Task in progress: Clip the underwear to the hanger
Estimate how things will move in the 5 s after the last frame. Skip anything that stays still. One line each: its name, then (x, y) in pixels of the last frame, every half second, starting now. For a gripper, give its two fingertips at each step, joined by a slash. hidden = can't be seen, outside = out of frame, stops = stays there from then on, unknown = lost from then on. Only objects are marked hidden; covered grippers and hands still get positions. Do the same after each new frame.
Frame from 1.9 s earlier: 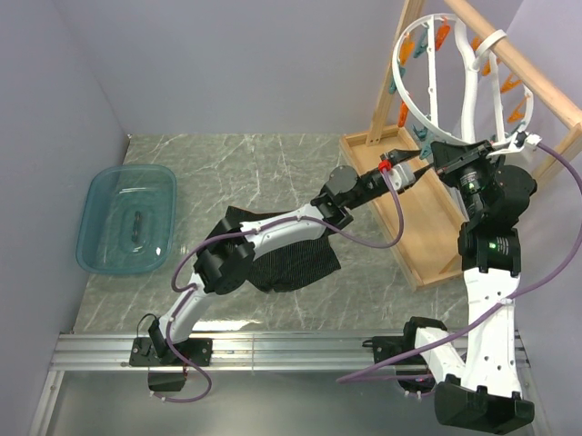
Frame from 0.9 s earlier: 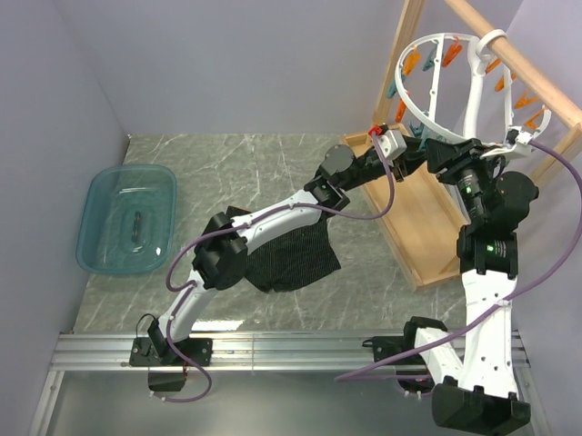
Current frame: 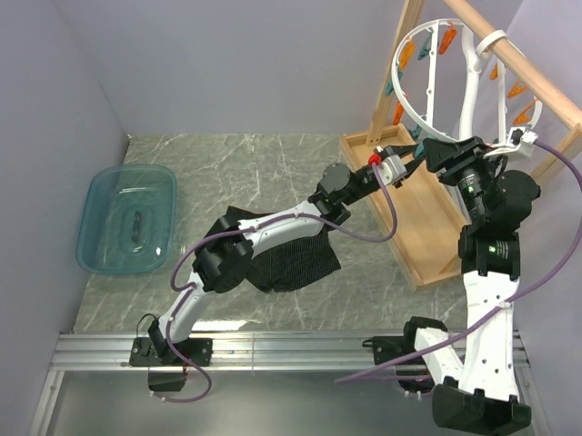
black striped underwear: (276, 247) (276, 247) (276, 247) (276, 247) (276, 247) (278, 246) (283, 243) (304, 233) (335, 206) (332, 178) (343, 184)
robot's left gripper: (429, 146)/(433, 153) (430, 146)/(434, 152) (409, 164)/(421, 194) (301, 185)/(322, 199) (309, 215)/(335, 223) (305, 221)/(326, 225) (313, 218)/(314, 218) (330, 207)/(330, 207) (344, 164)/(344, 164) (354, 141)/(354, 141) (369, 141)/(369, 141)
robot's right gripper: (428, 138)/(441, 144) (428, 134)/(434, 138) (428, 134)/(432, 137) (426, 135)/(431, 137) (426, 135)/(431, 137) (426, 135)/(431, 138) (426, 136)/(431, 138) (425, 136)/(430, 138) (424, 137)/(429, 139) (422, 134)/(426, 136) (421, 129)/(423, 133)

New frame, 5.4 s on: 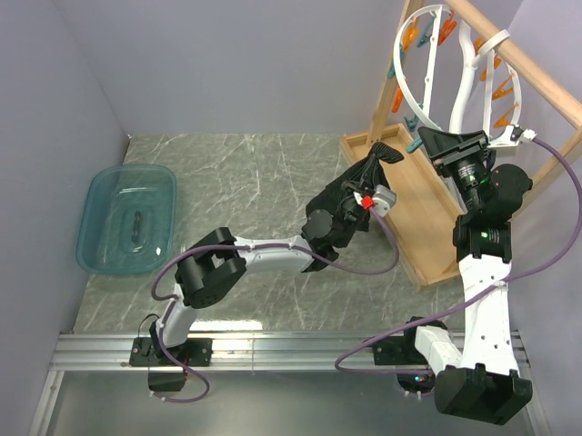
black striped underwear: (353, 189) (372, 198) (359, 195) (365, 194) (360, 188) (363, 185) (375, 187) (369, 182) (379, 184) (373, 182) (386, 185)
white round clip hanger: (458, 74) (460, 74) (461, 74) (461, 74) (461, 74) (461, 74) (461, 74) (461, 74) (463, 74) (467, 76) (471, 77)
robot's left gripper: (377, 156)/(377, 156) (382, 163)/(382, 163) (382, 167)/(382, 167) (383, 159)/(383, 159) (384, 152)/(384, 152) (387, 147)/(387, 147) (390, 151)/(390, 151) (395, 148)/(395, 148) (399, 147)/(399, 147) stops
robot's right gripper: (421, 128)/(423, 132) (423, 129)/(424, 133) (423, 129)/(424, 133) (423, 129)/(424, 133) (422, 129)/(423, 133) (421, 129)/(422, 133) (421, 128)/(422, 132) (421, 128)/(421, 132) (420, 128)/(421, 132) (418, 127)/(419, 135) (413, 130)/(415, 143)

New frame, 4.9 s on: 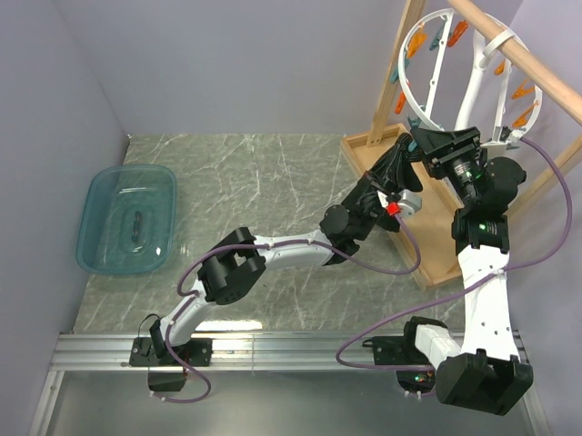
black striped underwear: (385, 183) (389, 188) (399, 193) (405, 198) stops
white round clip hanger: (470, 76) (473, 77) (475, 77) (477, 79) (483, 83) stops
robot's left gripper: (401, 146)/(401, 146) (395, 153)/(407, 163) (367, 156)/(392, 175) (344, 163)/(373, 185) (327, 182)/(352, 202) (323, 190)/(343, 210) (328, 191)/(345, 212) (330, 187)/(346, 209) (334, 160)/(352, 183) (341, 158)/(356, 181) (349, 156)/(363, 178)
robot's right gripper: (413, 129)/(415, 140) (414, 133)/(416, 145) (416, 144)/(422, 157) (413, 153)/(425, 169) (405, 176)/(424, 190) (395, 195)/(423, 197) (433, 197)/(471, 197) (444, 163)/(481, 164) (421, 158)/(449, 153) (452, 180)/(478, 180) (480, 179)/(507, 182)

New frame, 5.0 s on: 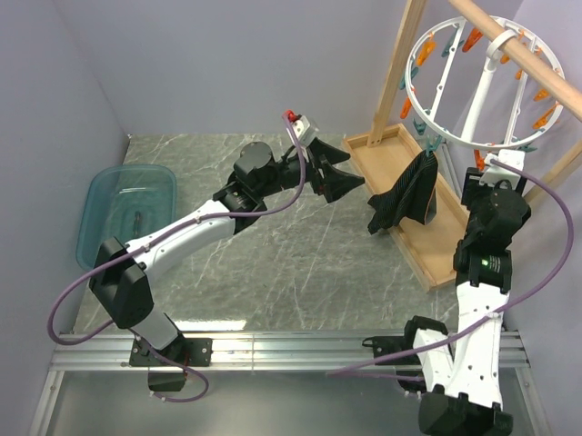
black striped underwear: (407, 195) (407, 195) (407, 194) (406, 193) (406, 192) (398, 180) (383, 160) stops
white round clip hanger: (485, 82) (484, 80) (484, 81) (486, 82) (487, 82) (490, 80) (495, 78) (497, 79) stops
robot's left gripper: (349, 156)/(363, 178) (349, 152)/(363, 175) (356, 117)/(368, 133) (399, 129)/(412, 146) (416, 121)/(443, 142) (405, 118)/(435, 137) (375, 93)/(407, 106) (381, 101)/(411, 117) (359, 112)/(383, 131) (421, 158)/(435, 175) (433, 155)/(447, 170)
robot's right gripper: (480, 179)/(507, 182) (470, 157)/(478, 157) (448, 145)/(448, 145) (448, 146)/(462, 145) (490, 160)/(517, 169) (488, 153)/(514, 165) (475, 141)/(495, 146) (458, 135)/(475, 136) (455, 134)/(472, 135) stops

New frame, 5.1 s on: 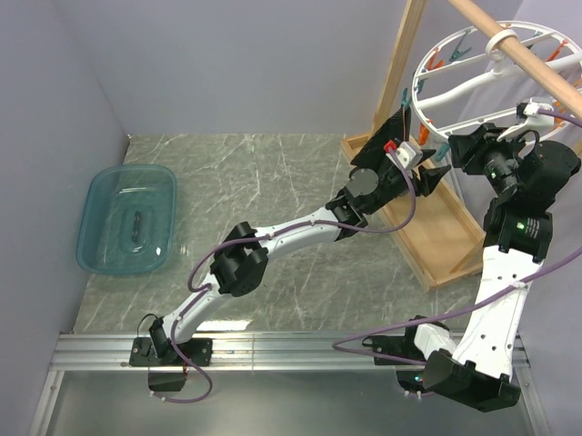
robot's left gripper: (435, 152)/(449, 166) (438, 154)/(442, 158) (436, 153)/(440, 157) (437, 154)/(440, 158) (436, 153)/(439, 157) (436, 154)/(439, 158) (423, 158)/(440, 179) (395, 150)/(407, 168) (426, 142)/(437, 157) (430, 149)/(434, 154) (435, 142)/(438, 146)
robot's right gripper: (452, 136)/(469, 136) (439, 154)/(454, 154) (434, 160)/(446, 164) (441, 144)/(454, 151) (441, 138)/(451, 145) (440, 139)/(448, 143) (441, 139)/(446, 142) (441, 138)/(445, 140) (439, 136)/(443, 138) stops

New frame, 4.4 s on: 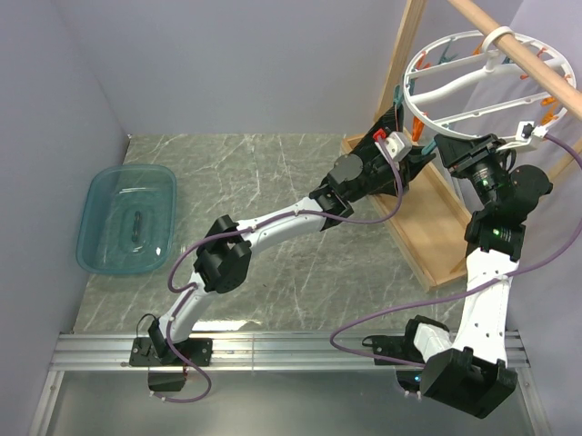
black striped underwear: (380, 154) (380, 154) (375, 148) (374, 146) (377, 152) (378, 152) (379, 153) (377, 152) (373, 148) (372, 146) (369, 141)
white round clip hanger: (489, 86) (492, 85) (479, 83) (476, 80) (490, 84) (489, 84) (489, 85) (481, 88) (477, 89) stops
robot's left gripper: (430, 149)/(434, 154) (435, 142)/(438, 146) (433, 140)/(436, 144) (431, 140)/(435, 144) (432, 141)/(435, 145) (396, 164)/(411, 189) (390, 193)/(388, 220) (389, 194)/(396, 218) (384, 188)/(396, 208) (385, 175)/(400, 191) (374, 162)/(390, 176)
robot's right gripper: (438, 135)/(442, 137) (437, 135)/(441, 135) (432, 133)/(440, 135) (429, 132)/(437, 136) (434, 132)/(436, 133) (433, 133)/(434, 133) (433, 132)/(435, 133) (431, 125)/(432, 125) (428, 118)/(430, 118) stops

